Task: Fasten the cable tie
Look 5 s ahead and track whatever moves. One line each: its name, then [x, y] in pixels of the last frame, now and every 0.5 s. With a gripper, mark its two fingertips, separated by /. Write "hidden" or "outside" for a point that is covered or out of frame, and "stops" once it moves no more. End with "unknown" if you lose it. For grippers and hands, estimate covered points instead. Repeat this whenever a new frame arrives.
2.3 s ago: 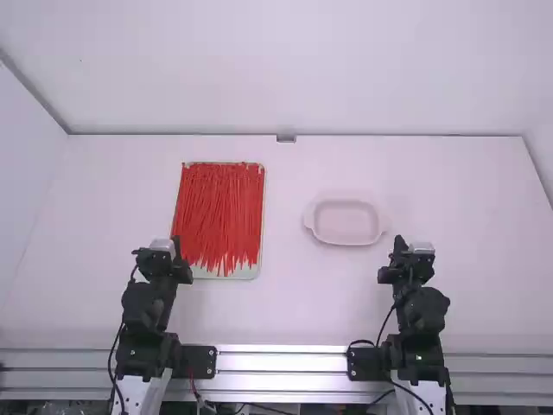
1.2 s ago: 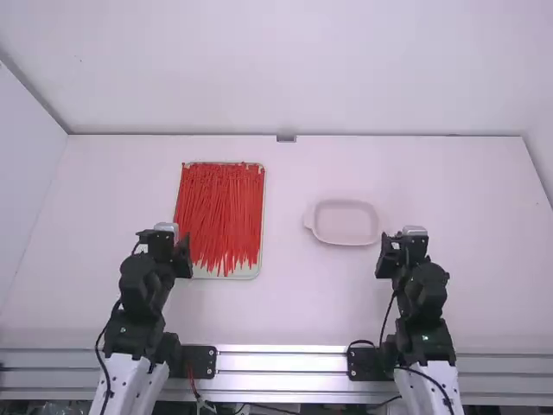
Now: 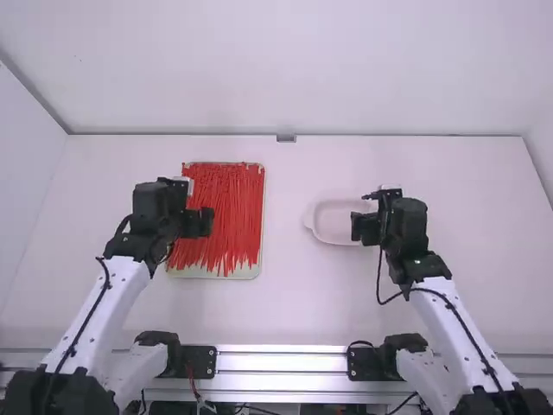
robot's left gripper: [180, 211]/[214, 213] [191, 210]/[224, 217] [190, 201]/[224, 206] [198, 176]/[230, 179] [198, 173]/[227, 175] [200, 172]/[217, 173] [201, 176]/[209, 176] [204, 180]/[210, 181] [199, 182]/[205, 182] stops
robot's right gripper: [352, 214]/[387, 210] [340, 216]/[376, 210] [329, 220]/[365, 211] [334, 215]/[370, 207] [336, 215]/[372, 208] [335, 216]/[371, 209] [330, 218]/[365, 210] stops

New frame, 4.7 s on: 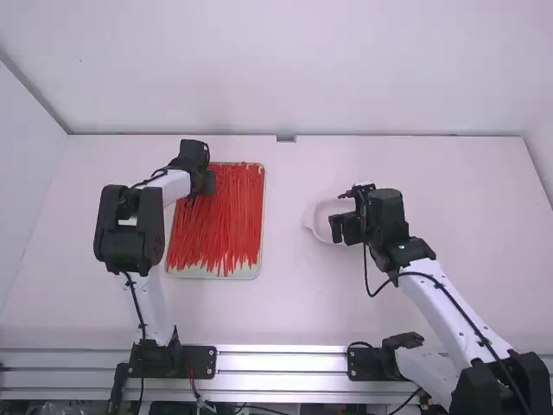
red cable tie: [192, 216] [192, 216] [192, 216] [190, 213] [184, 205] [196, 207] [212, 213] [240, 212] [256, 207] [259, 206] [261, 204]
robot's left gripper: [199, 183]/[205, 183] [200, 186]/[204, 186] [201, 184]/[203, 184] [200, 185]/[202, 185] [186, 155]/[187, 155] [176, 150]/[177, 150] [198, 174]/[199, 174] [241, 164]/[242, 164] [261, 158]/[262, 158] stops
robot's right gripper: [330, 219]/[364, 210] [329, 219]/[364, 210] [329, 219]/[364, 210] [329, 218]/[364, 210] [329, 217]/[364, 209] [319, 218]/[351, 207] [283, 224]/[309, 202] [267, 219]/[290, 193] [267, 194]/[292, 174] [255, 194]/[273, 177] [256, 190]/[259, 187]

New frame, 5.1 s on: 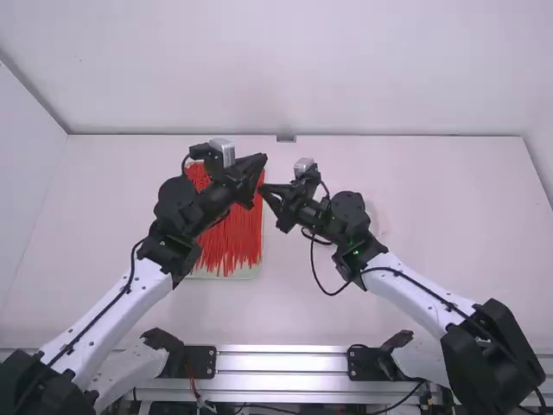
red cable tie: [262, 203] [275, 203] [304, 201] [318, 201] [310, 195] [299, 197] [290, 201] [289, 202] [289, 202] [287, 198] [275, 179]
robot's left gripper: [264, 156]/[265, 156] [254, 150]/[277, 161] [234, 151]/[266, 167] [234, 140]/[252, 170] [269, 140]/[270, 175] [292, 151]/[290, 184] [292, 160]/[291, 174] [292, 166]/[292, 166] [292, 166]/[292, 167] [292, 164]/[292, 164] [275, 128]/[275, 128]
robot's right gripper: [260, 187]/[260, 187] [274, 181]/[274, 181] [303, 180]/[303, 180] [322, 182]/[322, 182] [308, 179]/[308, 179] [292, 185]/[292, 185] [287, 188]/[287, 188] [287, 188]/[287, 188] [287, 188]/[287, 188] [287, 196]/[290, 177] [285, 237]/[284, 185]

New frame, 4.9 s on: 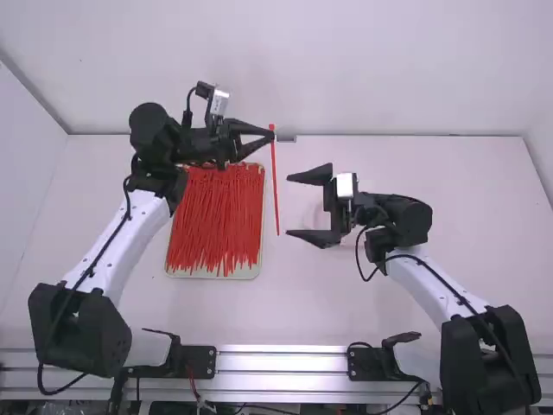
red cable tie: [275, 179] [275, 180] [276, 188] [276, 196] [280, 201] [287, 204] [288, 202] [288, 199] [288, 196] [288, 188] [288, 194]
robot's left gripper: [274, 136]/[274, 136] [277, 124]/[277, 124] [276, 127]/[276, 127] [277, 134]/[277, 134] [282, 140]/[282, 140] [289, 144]/[289, 144] [287, 140]/[287, 140] [284, 139]/[284, 139] [284, 141]/[284, 141] [284, 144]/[284, 144] [284, 146]/[284, 146]
robot's right gripper: [287, 230]/[288, 179] [288, 244]/[285, 194] [297, 247]/[296, 216] [294, 243]/[296, 225] [283, 246]/[285, 229] [282, 240]/[283, 232] [283, 237]/[284, 231] [284, 235]/[284, 234] [284, 234]/[284, 234] [285, 220]/[285, 220] [284, 234]/[284, 234]

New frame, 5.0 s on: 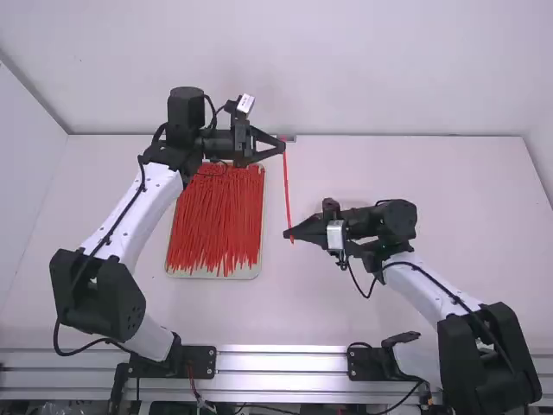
red cable tie: [288, 194] [288, 170] [290, 158] stops
robot's left gripper: [284, 146]/[284, 146] [288, 137]/[288, 137] [287, 133]/[287, 133] [286, 129]/[286, 129] [287, 133]/[287, 133] stops
robot's right gripper: [284, 234]/[284, 234] [283, 190]/[283, 190] [286, 158]/[286, 158] [284, 158]/[284, 158] [279, 166]/[279, 166] [280, 163]/[280, 163] [280, 163]/[280, 163] [276, 165]/[276, 165] [282, 162]/[282, 162] [274, 165]/[274, 165] [280, 162]/[280, 162]

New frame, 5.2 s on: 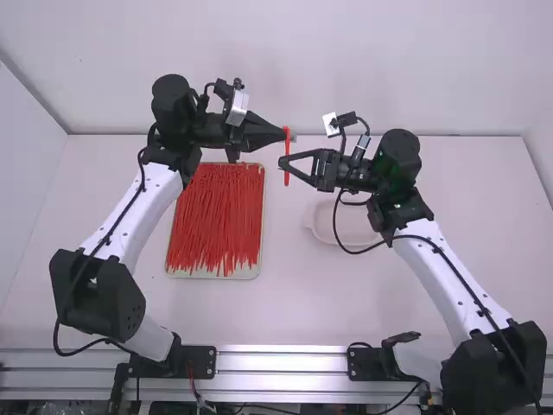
robot's left gripper: [287, 135]/[287, 135] [287, 135]/[287, 135] [287, 134]/[287, 134] [287, 134]/[287, 134] [289, 135]/[289, 135] [291, 137]/[291, 137] [291, 140]/[291, 140] [296, 142]/[296, 142] [299, 143]/[299, 143] [297, 151]/[297, 151] [298, 153]/[298, 153]
robot's right gripper: [280, 162]/[280, 162] [277, 164]/[277, 164] [279, 163]/[279, 163] [279, 162]/[279, 162] [279, 159]/[279, 159] [282, 151]/[282, 151] [283, 151]/[283, 151] [285, 149]/[285, 149] [292, 149]/[292, 148] [307, 141]/[310, 136] [296, 145]/[297, 143]

